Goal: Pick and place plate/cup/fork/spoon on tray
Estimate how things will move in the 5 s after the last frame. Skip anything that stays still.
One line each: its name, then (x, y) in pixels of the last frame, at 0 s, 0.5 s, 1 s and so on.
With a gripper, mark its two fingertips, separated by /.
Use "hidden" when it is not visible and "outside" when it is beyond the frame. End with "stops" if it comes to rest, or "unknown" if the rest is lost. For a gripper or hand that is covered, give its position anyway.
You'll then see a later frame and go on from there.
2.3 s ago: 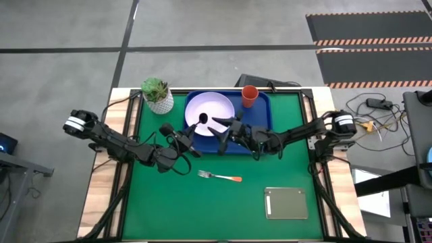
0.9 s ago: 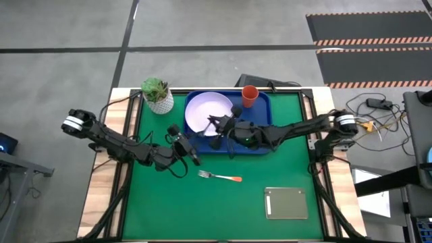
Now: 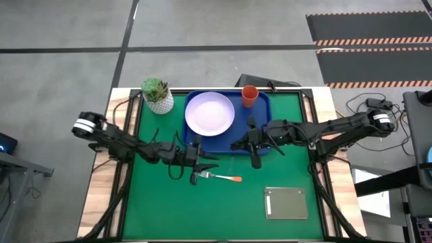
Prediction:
spoon with blue handle: (232, 145) (229, 146) (228, 146) (227, 146) (224, 141) (226, 132) (221, 128) (217, 126) (217, 124) (218, 123) (216, 126)
robot's left gripper: (218, 159)/(218, 164) (227, 156)/(227, 160) (232, 157)/(232, 161) (232, 157)/(232, 157) (228, 144)/(229, 144) (223, 135)/(223, 135) (219, 132)/(219, 132) (214, 130)/(214, 130) (216, 125)/(216, 125) stops
robot's right gripper: (236, 144)/(236, 143) (235, 144)/(235, 143) (234, 141)/(234, 141) (234, 141)/(234, 141) (243, 132)/(243, 123) (247, 131)/(248, 123) (250, 127)/(251, 120) (243, 132)/(244, 125) (225, 125)/(227, 119) (222, 119)/(224, 115) (219, 118)/(219, 118)

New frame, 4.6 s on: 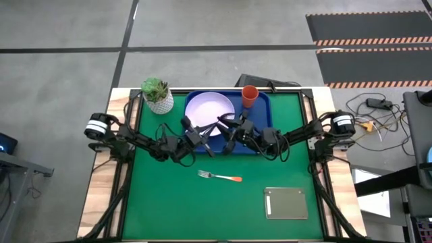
spoon with blue handle: (217, 123) (215, 126) (215, 127) (215, 127) (224, 125) (246, 126) (250, 128) (255, 127) (259, 125) (259, 122) (264, 125)
robot's left gripper: (215, 122)/(215, 122) (215, 123)/(215, 123) (215, 124)/(215, 124) (215, 124)/(216, 126) (212, 128)/(216, 135) (205, 126)/(209, 133) (195, 123)/(199, 130) stops
robot's right gripper: (222, 118)/(224, 115) (219, 118)/(219, 118) (219, 119)/(219, 119) (218, 120)/(218, 120) (225, 110)/(225, 110) (241, 114)/(241, 114) (243, 122)/(243, 122) (250, 118)/(250, 118) (252, 119)/(253, 119) (250, 112)/(250, 112) (258, 117)/(258, 117)

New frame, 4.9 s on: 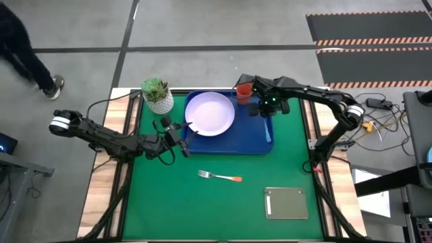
robot's right gripper: (259, 115)/(260, 115) (254, 121)/(254, 121) (254, 118)/(254, 118) (255, 117)/(255, 117) (254, 116)/(257, 117) (245, 121)/(248, 120) (225, 152)/(226, 149) (218, 171)/(219, 164) (215, 178)/(216, 171) (215, 182)/(216, 177) (214, 181)/(214, 178)

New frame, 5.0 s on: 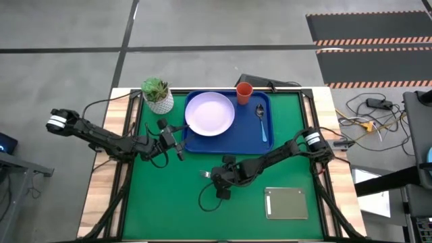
fork with orange handle: (221, 177) (223, 176) (224, 163) (226, 143) (238, 134) (243, 131) (245, 129) stops
robot's right gripper: (214, 181)/(214, 178) (214, 180)/(214, 180) (219, 164)/(219, 164) (221, 139)/(221, 139) (236, 132)/(236, 132) (239, 129)/(239, 129) (241, 129)/(241, 129) (240, 126)/(240, 126) (240, 125)/(241, 125) (240, 123)/(244, 123) (244, 126)/(247, 124)

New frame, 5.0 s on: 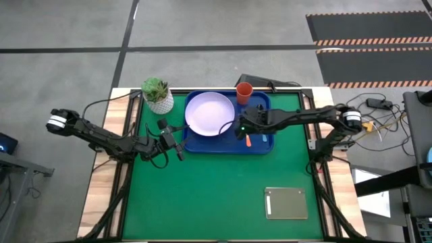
robot's right gripper: (244, 126)/(247, 124) (258, 121)/(260, 121) (253, 119)/(259, 118) (253, 121)/(258, 121) (253, 122)/(255, 121) (254, 121)/(254, 121) (249, 124)/(249, 124) (250, 126)/(250, 126) (249, 126)/(251, 126) (243, 124)/(246, 123) (245, 132)/(245, 132)

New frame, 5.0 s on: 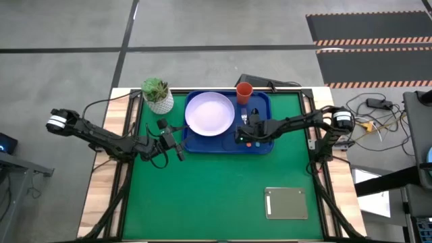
robot's left gripper: (189, 126)/(193, 133) (189, 126)/(193, 133) (189, 126)/(193, 133) (189, 126)/(193, 133) (189, 126)/(193, 133) (187, 145)/(187, 153) (169, 161)/(168, 164) (166, 160)/(166, 160) (169, 157)/(169, 157) (171, 157)/(171, 157) (173, 159)/(173, 159)
robot's right gripper: (245, 132)/(245, 132) (245, 134)/(245, 134) (244, 136)/(244, 136) (244, 137)/(244, 137) (242, 137)/(242, 137) (235, 145)/(235, 145) (253, 143)/(253, 143) (269, 141)/(269, 141) (278, 140)/(278, 140) (277, 136)/(277, 136) (277, 136)/(277, 135)

